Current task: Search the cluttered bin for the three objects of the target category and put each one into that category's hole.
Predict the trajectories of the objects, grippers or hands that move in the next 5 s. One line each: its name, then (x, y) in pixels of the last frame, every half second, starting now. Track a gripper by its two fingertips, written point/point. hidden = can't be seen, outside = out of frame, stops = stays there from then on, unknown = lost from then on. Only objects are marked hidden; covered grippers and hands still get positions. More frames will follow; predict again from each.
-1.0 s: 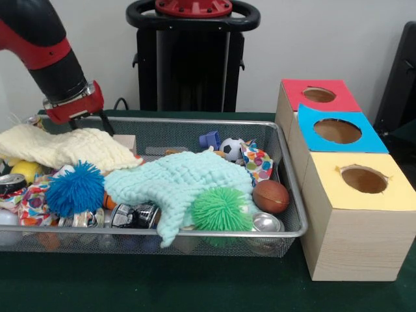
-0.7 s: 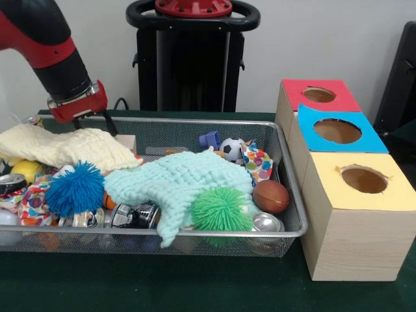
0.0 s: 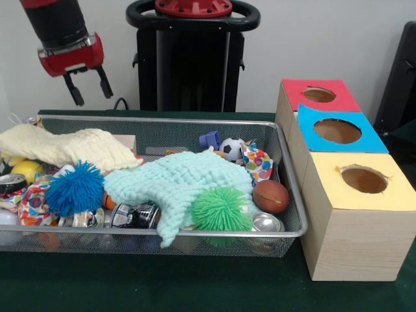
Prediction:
gripper: (105, 98)/(84, 104) (102, 95)/(78, 99) (124, 123)/(100, 126) (115, 124)/(93, 125) (102, 120)/(81, 121) (99, 119)/(77, 119) (95, 125)/(73, 125) (91, 133)/(69, 133) (86, 140)/(64, 140) (80, 155)/(66, 154) (71, 158)/(71, 158)

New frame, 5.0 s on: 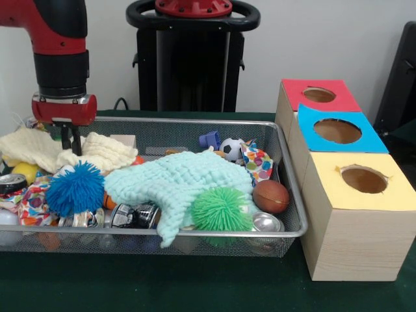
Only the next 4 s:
cream knitted cloth: (67, 152) (68, 150) (69, 131) (94, 127) (131, 129) (156, 131) (160, 144) (157, 152) (157, 152)
gripper: (71, 158)/(71, 158) (64, 145)/(64, 145) (54, 104)/(54, 104) (77, 95)/(77, 95) (132, 98)/(132, 98) (167, 100)/(167, 100) (182, 103)/(164, 102) (135, 102)/(113, 99) (104, 99)/(84, 95)

